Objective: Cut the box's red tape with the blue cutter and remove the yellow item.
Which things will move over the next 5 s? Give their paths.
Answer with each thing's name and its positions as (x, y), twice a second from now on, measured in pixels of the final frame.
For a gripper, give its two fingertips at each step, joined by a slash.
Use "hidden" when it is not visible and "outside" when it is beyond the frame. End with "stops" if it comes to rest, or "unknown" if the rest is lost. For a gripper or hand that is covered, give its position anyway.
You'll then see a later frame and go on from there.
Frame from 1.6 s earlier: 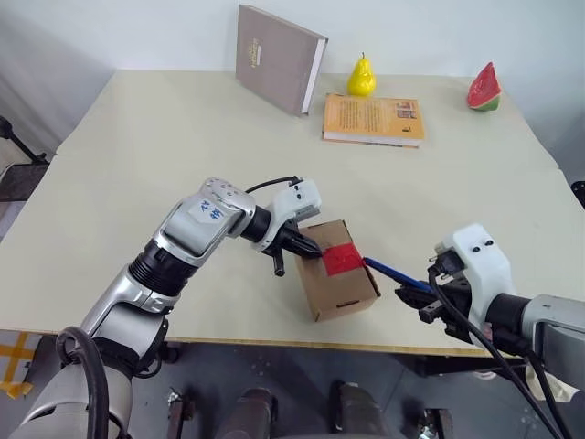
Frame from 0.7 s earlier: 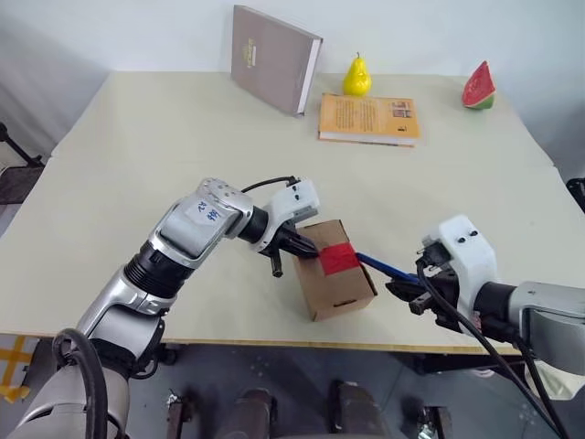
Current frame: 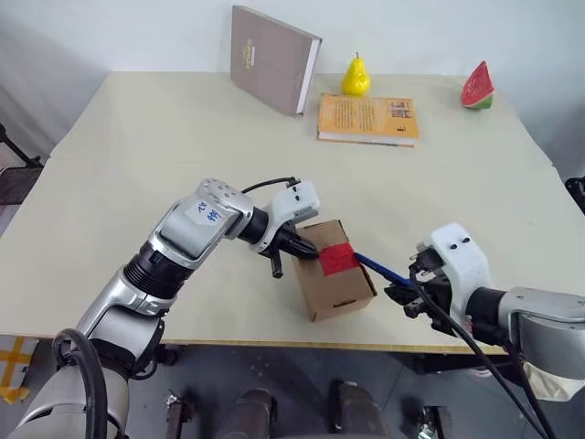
cardboard box with red tape: (334, 270) (334, 270) (334, 270) (330, 269) (327, 267) (325, 265) (328, 264) (332, 267) (328, 265) (324, 262) (321, 259)
blue cutter: (385, 272) (387, 276) (386, 277) (377, 269) (373, 262) (373, 257) (377, 252) (386, 259) (378, 253) (370, 247) (366, 239)
right gripper: (384, 290)/(390, 284) (384, 292)/(391, 287) (382, 292)/(388, 287) (369, 281)/(375, 276) (363, 272)/(368, 267) (357, 264)/(363, 259) (360, 258)/(366, 253) (377, 267)/(383, 262) (370, 261)/(376, 256) (363, 255)/(369, 250) (357, 247)/(363, 243)

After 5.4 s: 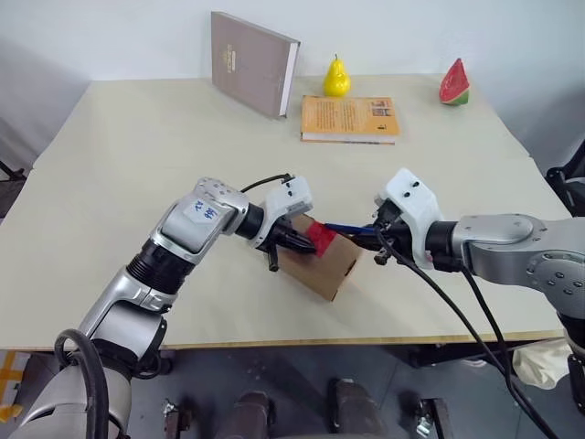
cardboard box with red tape: (315, 255) (313, 252) (311, 247) (310, 243) (298, 229) (293, 231) (282, 239) (271, 245) (263, 247) stops
blue cutter: (359, 230) (372, 236) (391, 234) (408, 237) (395, 266) (393, 267) (390, 266) (390, 266) (386, 265) stops
left gripper: (316, 251)/(314, 246) (300, 236)/(298, 231) (299, 232)/(297, 228) (296, 225)/(294, 222) (276, 210)/(274, 207) (257, 235)/(255, 231) (254, 248)/(252, 244) (259, 241)/(257, 236) (279, 224)/(278, 220) stops
right gripper: (350, 239)/(356, 234) (371, 248)/(377, 241) (386, 244)/(392, 238) (407, 238)/(413, 234) (414, 235)/(419, 233) (370, 215)/(375, 212) (322, 232)/(325, 228) (300, 235)/(302, 232) (291, 224)/(293, 221) (289, 237)/(291, 234) (288, 244)/(290, 241)

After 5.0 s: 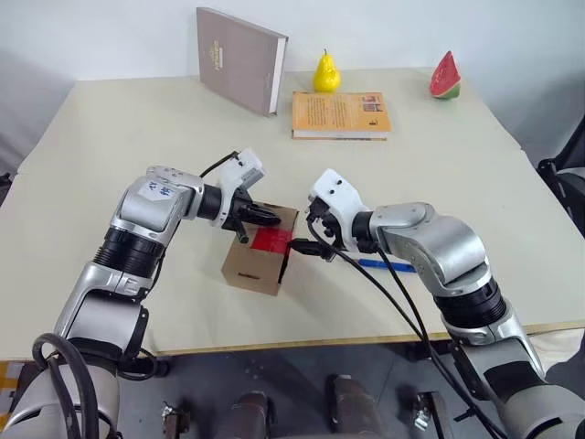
cardboard box with red tape: (261, 248) (268, 248) (276, 252) (275, 253) (273, 253) (275, 251) (286, 245) (293, 243) (293, 243) (289, 244) (284, 246)
left gripper: (281, 222)/(279, 219) (280, 225)/(278, 222) (277, 227)/(275, 223) (277, 227)/(275, 224) (275, 229)/(273, 225) (275, 228)/(274, 224) (279, 225)/(277, 221) (283, 224)/(281, 221) (283, 227)/(281, 224) (278, 232)/(276, 228) (274, 234)/(272, 230)
right gripper: (288, 244)/(290, 241) (303, 251)/(305, 248) (319, 262)/(320, 259) (306, 266)/(307, 263) (290, 258)/(292, 256) (297, 256)/(299, 253) (313, 219)/(316, 213) (329, 212)/(332, 205) (327, 242)/(329, 239) (311, 247)/(313, 244) (298, 248)/(300, 245)

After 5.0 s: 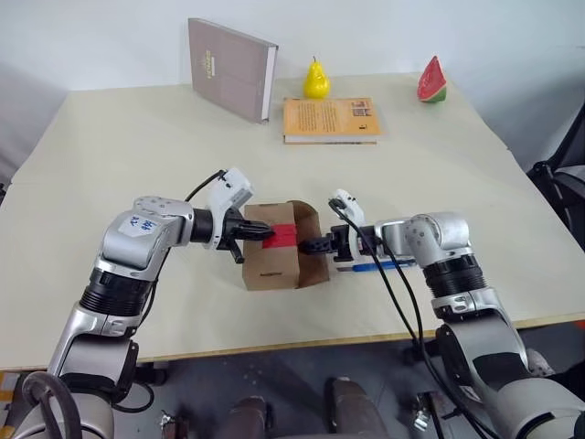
cardboard box with red tape: (284, 246) (289, 249) (303, 221) (311, 203) (314, 205) (325, 214) (320, 232) (330, 230) (342, 230) (340, 229) (332, 219)
blue cutter: (378, 266) (385, 267) (385, 267) (382, 267) (380, 266) (383, 266) (389, 268) (392, 271) (400, 273) stops
yellow plush toy: hidden hidden hidden hidden hidden (297, 214) (292, 228) (291, 230) (300, 229) (296, 228) (300, 202)
left gripper: (274, 234)/(272, 230) (278, 235)/(276, 231) (275, 219)/(273, 216) (281, 209)/(279, 205) (295, 210)/(293, 207) (278, 223)/(277, 219) (269, 246)/(266, 240) (267, 233)/(255, 211) (281, 202)/(269, 170) (296, 247)/(296, 220) (297, 202)/(296, 193)
right gripper: (298, 248)/(300, 245) (305, 251)/(307, 247) (310, 206)/(308, 201) (313, 179)/(308, 172) (325, 183)/(318, 172) (364, 192)/(358, 175) (350, 228)/(350, 217) (351, 216)/(363, 209) (397, 217)/(423, 188) (424, 269)/(442, 223) (439, 258)/(463, 211)

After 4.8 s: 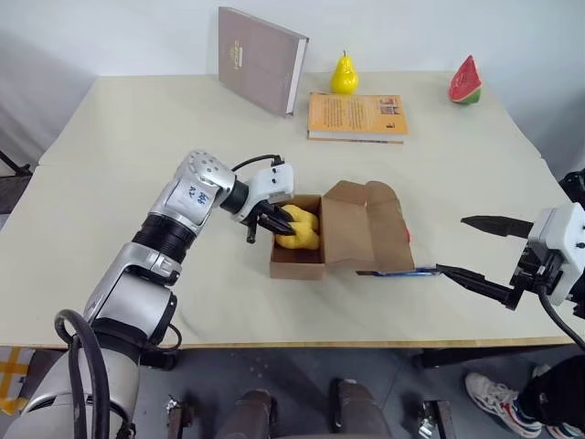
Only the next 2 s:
cardboard box with red tape: (337, 231) (324, 199) (314, 192) (305, 185) (299, 182)
yellow plush toy: (295, 228) (306, 164) (238, 185) (169, 206) (142, 219)
left gripper: (295, 233)/(294, 221) (301, 155)/(298, 150) (233, 179)/(215, 169) (164, 203)/(133, 189) (132, 199)/(93, 184)
right gripper: (436, 266)/(461, 219) (443, 245)/(465, 198) (441, 238)/(457, 193) (439, 231)/(449, 188) (440, 227)/(448, 186)

